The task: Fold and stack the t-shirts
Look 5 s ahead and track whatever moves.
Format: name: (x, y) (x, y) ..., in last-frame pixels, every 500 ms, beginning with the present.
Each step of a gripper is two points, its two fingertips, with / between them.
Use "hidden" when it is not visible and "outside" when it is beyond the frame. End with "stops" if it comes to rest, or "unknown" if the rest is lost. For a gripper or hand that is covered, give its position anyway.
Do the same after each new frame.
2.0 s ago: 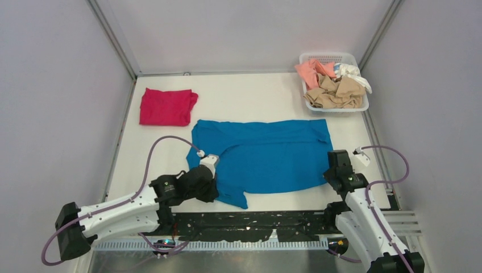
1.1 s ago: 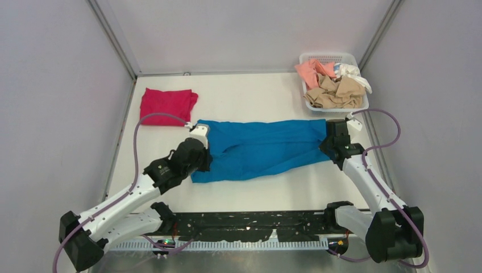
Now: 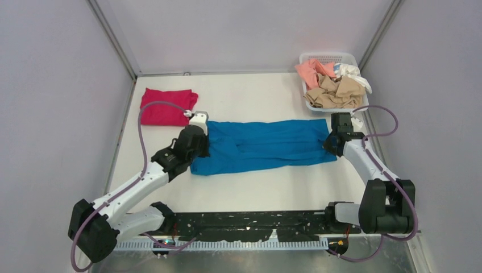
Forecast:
robot's left gripper: (207, 143)/(208, 143) (206, 136)/(208, 136) (195, 130)/(217, 127) (208, 159)/(226, 156) (205, 158)/(223, 153) (214, 131)/(232, 124) (226, 110)/(244, 104) (218, 111)/(238, 106) (216, 140)/(235, 134) (231, 114)/(249, 108) (240, 101)/(256, 94)
robot's right gripper: (328, 149)/(329, 150) (324, 141)/(326, 143) (320, 129)/(339, 140) (300, 142)/(318, 150) (303, 129)/(321, 138) (300, 152)/(317, 161) (282, 177)/(300, 179) (292, 157)/(312, 159) (276, 150)/(295, 151) (269, 165)/(285, 164) (244, 192)/(255, 186)

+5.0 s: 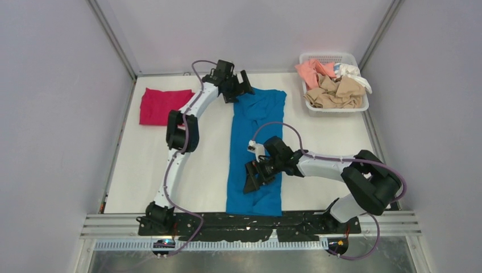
blue t-shirt: (256, 152) (256, 151) (256, 150) (255, 149) (254, 144) stops
robot's left gripper: (239, 100)/(254, 93) (226, 93)/(242, 85) (200, 114)/(220, 111) (206, 150)/(223, 146) (209, 153)/(227, 149) (215, 189)/(232, 188) (230, 199)/(237, 199) (232, 201)/(232, 201) (231, 201)/(231, 201) (231, 203)/(232, 203) (230, 197)/(230, 197)
robot's right gripper: (244, 192)/(255, 185) (252, 163)/(268, 157) (251, 128)/(269, 126) (244, 126)/(262, 123) (240, 120)/(257, 117) (263, 125)/(283, 122) (272, 189)/(289, 187) (277, 198)/(291, 197) (276, 202)/(284, 202) (279, 204)/(280, 204) (276, 195)/(277, 194)

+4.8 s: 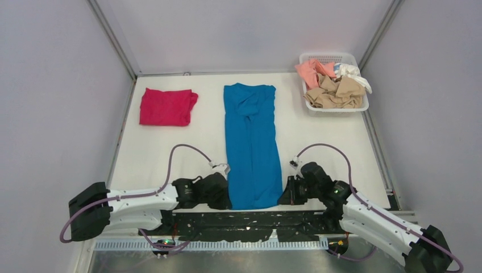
blue t-shirt: (252, 147) (251, 134) (251, 125) (251, 123) (251, 122) (251, 121) (251, 121) (251, 121) (251, 121) (251, 121) (252, 128)
robot's left gripper: (230, 205)/(231, 205) (230, 173)/(231, 173) (231, 143)/(232, 143) (229, 126)/(229, 126) (229, 123)/(230, 123) (228, 122)/(229, 122) (213, 125)/(232, 121) (219, 157)/(234, 153) (225, 159)/(232, 156) (231, 154)/(231, 154) (229, 155)/(230, 154)
robot's right gripper: (278, 203)/(279, 203) (269, 169)/(270, 169) (264, 135)/(264, 135) (265, 118)/(266, 118) (268, 119)/(269, 119) (269, 117)/(270, 117) (264, 114)/(281, 116) (271, 145)/(288, 147) (271, 154)/(286, 157) (270, 152)/(279, 154) (274, 156)/(274, 156)

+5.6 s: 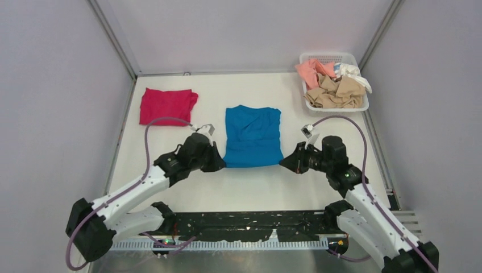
robot's left gripper: (223, 164)/(224, 163) (221, 162)/(222, 162) (224, 140)/(224, 140) (229, 122)/(229, 122) (229, 121)/(230, 121) (233, 118)/(233, 118) (221, 116)/(240, 114) (240, 141)/(254, 139) (233, 151)/(249, 150) (225, 142)/(243, 142) (225, 128)/(243, 127)
robot's right gripper: (280, 162)/(281, 162) (284, 168)/(285, 167) (285, 150)/(286, 149) (286, 132)/(287, 132) (283, 127)/(283, 127) (284, 124)/(285, 124) (276, 113)/(293, 117) (264, 120)/(278, 123) (262, 121)/(275, 124) (265, 133)/(278, 133) (284, 139)/(300, 140)

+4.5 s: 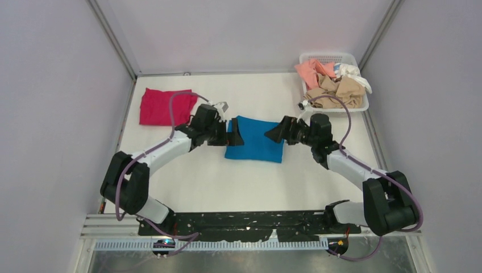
blue t-shirt: (256, 140) (255, 140) (254, 140) (239, 134) (209, 110) (183, 97) (178, 89) (175, 93) (173, 100) (168, 103) (167, 102)
robot's left gripper: (225, 142)/(243, 142) (225, 128)/(243, 127) (233, 135)/(243, 134) (221, 123)/(222, 124) (197, 97)/(198, 97) (179, 80)/(180, 81) (173, 73)/(174, 73) (167, 78)/(168, 78) (157, 82)/(163, 83) (147, 77)/(171, 80) (155, 91)/(179, 86)
robot's right gripper: (266, 133)/(278, 133) (284, 139)/(301, 140) (297, 144)/(316, 148) (299, 145)/(318, 149) (299, 145)/(319, 149) (300, 145)/(320, 149) (301, 146)/(321, 150) (302, 146)/(322, 150) (302, 146)/(323, 151) (304, 144)/(324, 149) (304, 142)/(324, 149)

